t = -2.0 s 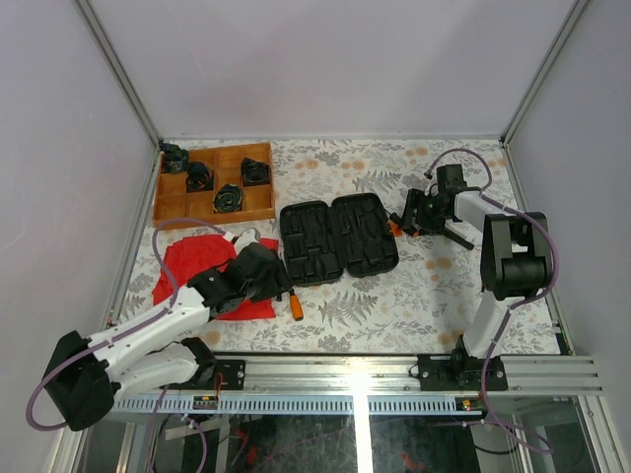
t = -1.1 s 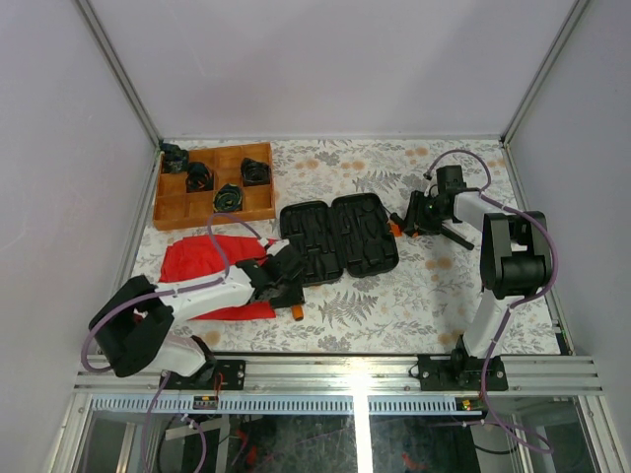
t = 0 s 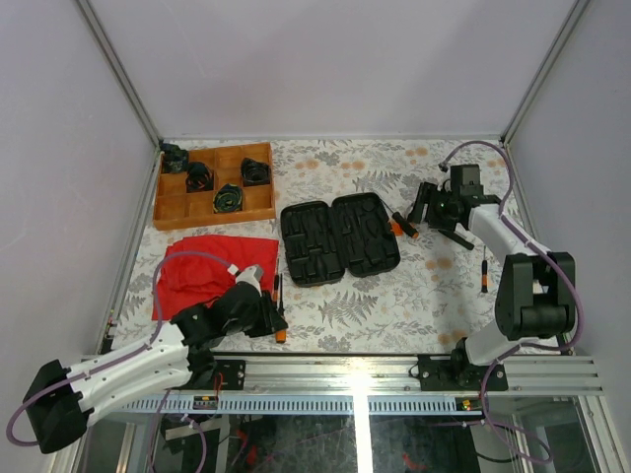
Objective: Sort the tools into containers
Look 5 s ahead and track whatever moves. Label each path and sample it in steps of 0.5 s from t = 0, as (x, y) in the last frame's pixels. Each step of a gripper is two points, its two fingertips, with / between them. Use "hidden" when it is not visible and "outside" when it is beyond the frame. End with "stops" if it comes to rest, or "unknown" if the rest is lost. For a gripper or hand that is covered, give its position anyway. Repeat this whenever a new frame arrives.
orange-handled screwdriver: (281, 311) (287, 309) (292, 300) (299, 286) (294, 276) (289, 281) (286, 290) stops
robot's left gripper: (280, 326)/(287, 325) (285, 324)/(291, 324) (290, 316)/(296, 316) (299, 303)/(304, 305) (296, 285)/(302, 286) (287, 302)/(294, 300) (284, 307)/(291, 305) (284, 305)/(294, 302) (282, 302)/(298, 299) (282, 290)/(305, 286) (278, 279)/(302, 275)
robot's right gripper: (408, 220)/(429, 224) (410, 224)/(431, 229) (410, 222)/(430, 226) (407, 223)/(427, 227) (408, 222)/(428, 227) (408, 218)/(426, 222) (407, 222)/(426, 227) (395, 227)/(413, 229) (399, 227)/(413, 227) (401, 228)/(410, 228) (399, 222)/(408, 223)

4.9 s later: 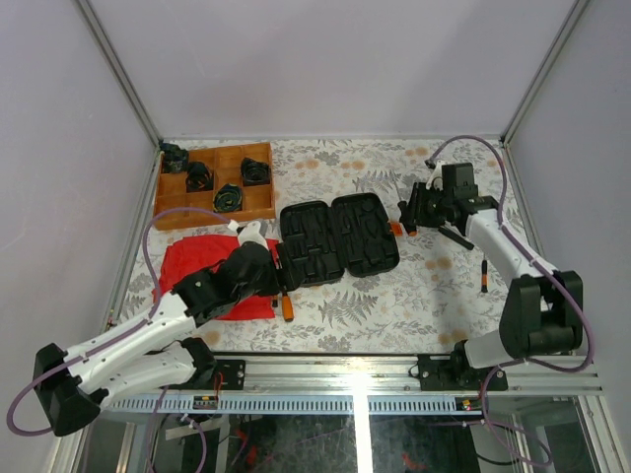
black-and-orange driver with silver shaft: (404, 210) (350, 247) (313, 274) (320, 277) (324, 286) (325, 297) (326, 309) (322, 302) (318, 298) (315, 296) (310, 275)
robot's left gripper: (279, 280)/(303, 275) (269, 275)/(294, 270) (251, 274)/(277, 269) (239, 274)/(267, 271) (233, 270)/(264, 268) (260, 263)/(287, 273) (305, 278)/(321, 293) (308, 289)/(320, 301) (315, 304)/(319, 307) (316, 309)/(316, 310) (309, 292)/(310, 293)
robot's right gripper: (401, 220)/(410, 221) (352, 258)/(360, 257) (311, 300)/(320, 295) (327, 289)/(335, 280) (341, 304)/(344, 292) (342, 308)/(340, 296) (352, 303)/(349, 291) (348, 296)/(345, 285) (344, 289)/(341, 277) (340, 290)/(336, 277) (339, 297)/(347, 268)

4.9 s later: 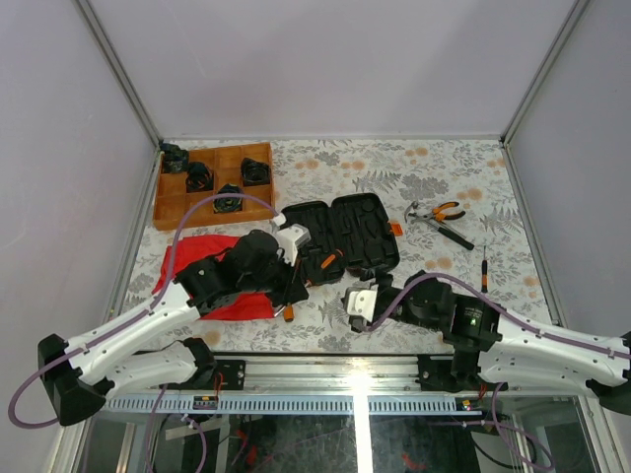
black-and-orange driver with silver shaft: (312, 279) (303, 252) (294, 240) (294, 241) (298, 245) (311, 237) (334, 235) (348, 236) (343, 240) stops
robot's left gripper: (308, 294)/(309, 295) (306, 268)/(306, 268) (293, 255)/(294, 255) (300, 255)/(301, 256) (304, 259)/(305, 259) (301, 259)/(315, 263) (274, 248)/(293, 243) (266, 256)/(291, 244) (270, 244)/(289, 235) (278, 236)/(287, 232) (287, 232)/(292, 230)
robot's right gripper: (341, 297)/(345, 268) (325, 286)/(344, 267) (317, 246)/(340, 241) (301, 218)/(320, 216) (298, 222)/(308, 222) (306, 221)/(316, 220) (348, 205)/(360, 204) (344, 215)/(355, 212) (335, 220)/(346, 216) stops

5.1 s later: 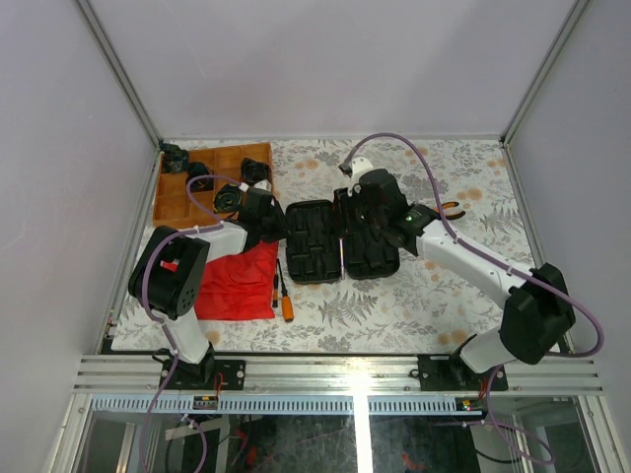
black open tool case: (342, 239) (347, 246) (352, 253) (356, 259) (357, 259) (358, 259) (359, 259) (359, 256) (359, 253) stops
black-and-orange driver with silver shaft: (341, 237) (343, 242) (345, 250) (347, 256) (347, 255) (347, 253) (347, 252) (345, 250) (343, 248) stops
robot's left gripper: (287, 232)/(292, 229) (301, 244)/(306, 242) (299, 250)/(310, 246) (299, 250)/(310, 246) (299, 250)/(310, 246) (300, 250)/(311, 246) (299, 250)/(311, 246) (292, 249)/(308, 243) (279, 234)/(296, 228) (281, 233)/(298, 228) (280, 238)/(298, 233)
robot's right gripper: (333, 219)/(343, 215) (342, 213)/(352, 211) (339, 227)/(349, 225) (341, 239)/(350, 238) (343, 236)/(353, 235) (339, 235)/(355, 233) (359, 245)/(370, 244) (360, 252)/(364, 252) (360, 246)/(361, 246) (356, 241)/(360, 238) (347, 232)/(351, 230)

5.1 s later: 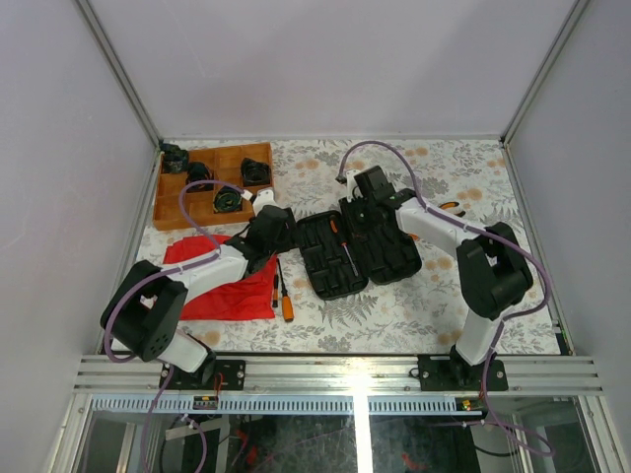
black open tool case: (358, 248) (358, 248) (358, 251) (357, 256) (356, 261) stops
black-and-orange driver with silver shaft: (342, 243) (342, 243) (342, 246) (342, 251) (342, 255) stops
robot's left gripper: (280, 238)/(298, 233) (282, 238)/(298, 234) (283, 224)/(301, 218) (284, 233)/(306, 224) (290, 236)/(310, 227) (310, 240)/(331, 231) (323, 246)/(340, 239) (335, 241)/(343, 237) (332, 245)/(341, 240) stops
robot's right gripper: (345, 234)/(349, 232) (343, 236)/(346, 235) (361, 253)/(366, 251) (365, 271)/(371, 269) (366, 283)/(369, 282) (371, 290)/(378, 287) (372, 276)/(380, 274) (373, 275)/(378, 274) (373, 275)/(377, 274) stops

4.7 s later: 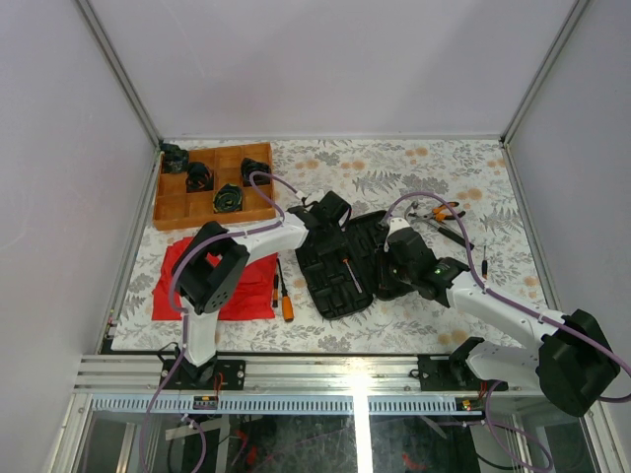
robot's left gripper: (332, 248)/(340, 245) (333, 247)/(339, 245) (334, 247)/(339, 245) (334, 247)/(340, 244) (334, 246)/(340, 244) (334, 244)/(340, 241) (341, 242)/(346, 240) (343, 241)/(348, 238) (342, 240)/(347, 237) (344, 242)/(349, 239) (338, 253)/(343, 251)
robot's right gripper: (372, 276)/(376, 276) (364, 276)/(367, 275) (360, 282)/(362, 281) (355, 282)/(357, 281) (356, 281)/(356, 281) (354, 281)/(355, 281) (354, 280)/(354, 280) (354, 279)/(354, 279) (351, 280)/(351, 280) (354, 280)/(355, 280) (360, 288)/(362, 288)

